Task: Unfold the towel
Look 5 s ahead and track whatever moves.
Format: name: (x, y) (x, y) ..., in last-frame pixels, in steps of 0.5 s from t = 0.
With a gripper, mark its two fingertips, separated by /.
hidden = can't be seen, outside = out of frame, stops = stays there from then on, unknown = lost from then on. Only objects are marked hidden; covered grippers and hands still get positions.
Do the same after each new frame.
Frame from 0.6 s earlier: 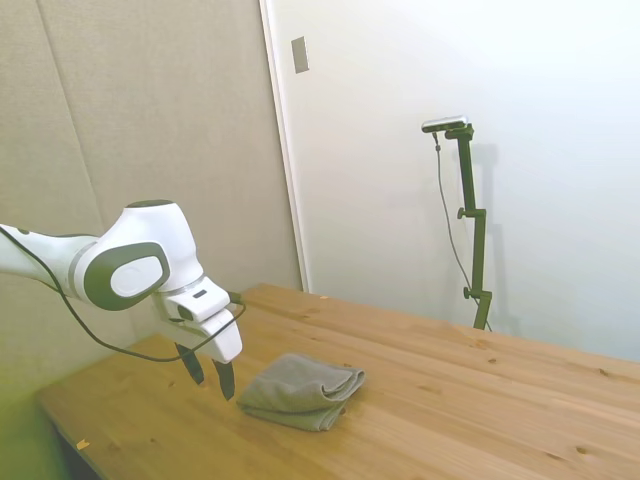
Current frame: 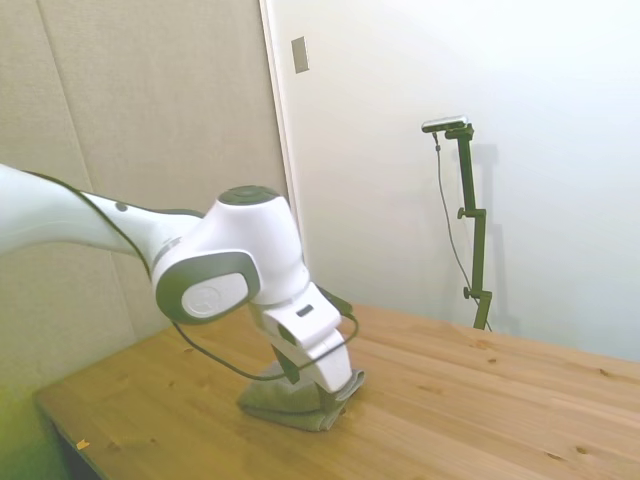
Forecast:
gray towel: (301, 392) (301, 392) (301, 392) (301, 392) (300, 391) (297, 387) (289, 381) (275, 378) (267, 382) (261, 387) (256, 391)
gripper: (325, 407)/(294, 379) (364, 412)/(331, 380) (336, 409)/(303, 377) (331, 406)/(299, 376) (324, 396)/(306, 379) (297, 368)/(292, 365) (251, 337)/(251, 337) (211, 334)/(211, 334) (190, 338)/(190, 338) (215, 339)/(202, 338) (274, 367)/(243, 365)

